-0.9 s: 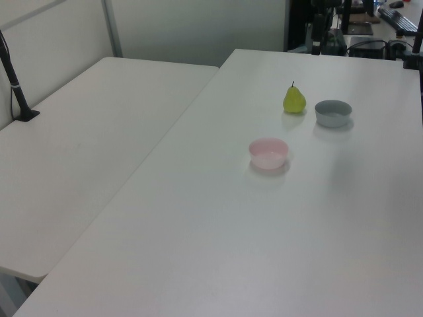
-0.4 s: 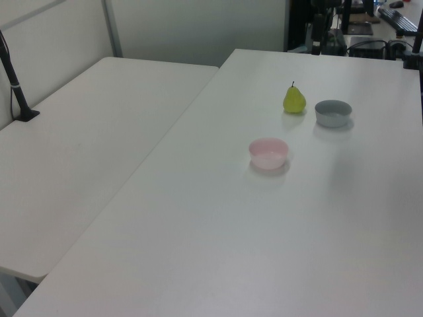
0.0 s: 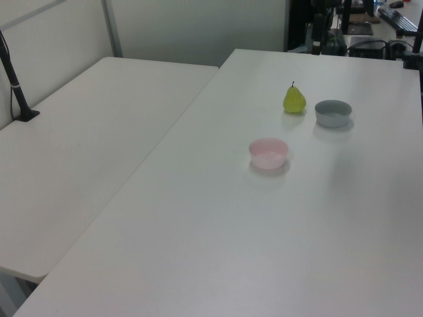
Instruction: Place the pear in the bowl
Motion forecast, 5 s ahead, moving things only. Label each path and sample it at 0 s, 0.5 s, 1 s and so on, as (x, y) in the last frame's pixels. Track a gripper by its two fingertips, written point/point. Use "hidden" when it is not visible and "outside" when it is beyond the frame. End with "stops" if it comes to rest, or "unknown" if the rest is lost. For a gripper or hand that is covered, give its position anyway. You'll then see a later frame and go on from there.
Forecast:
green pear: (294, 101) (294, 101) (294, 101) (294, 101) (294, 101) (294, 101) (294, 101) (294, 101) (297, 97) (296, 91) (286, 87)
gripper: (322, 46)/(316, 55) (323, 40)/(324, 51) (325, 40)/(325, 52) (308, 56)/(304, 69) (302, 69)/(298, 83) (297, 82)/(293, 96) (295, 89)/(290, 102) (293, 93)/(290, 101) (295, 91)/(292, 99) (295, 84)/(293, 91) (283, 77)/(281, 83)

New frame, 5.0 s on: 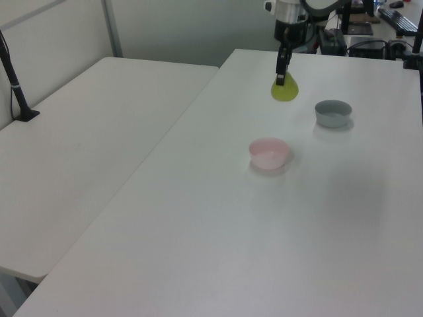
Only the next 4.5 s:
green pear: (285, 87) (279, 114) (269, 132) (267, 142) (266, 147) stops
gripper: (283, 78)/(280, 85) (277, 103)/(273, 111) (266, 122)/(262, 130) (264, 132)/(260, 140) (264, 138)/(261, 147) (265, 131)/(259, 146) (273, 110)/(265, 126) (304, 67)/(294, 83) (328, 43)/(318, 54) (325, 41)/(319, 51)

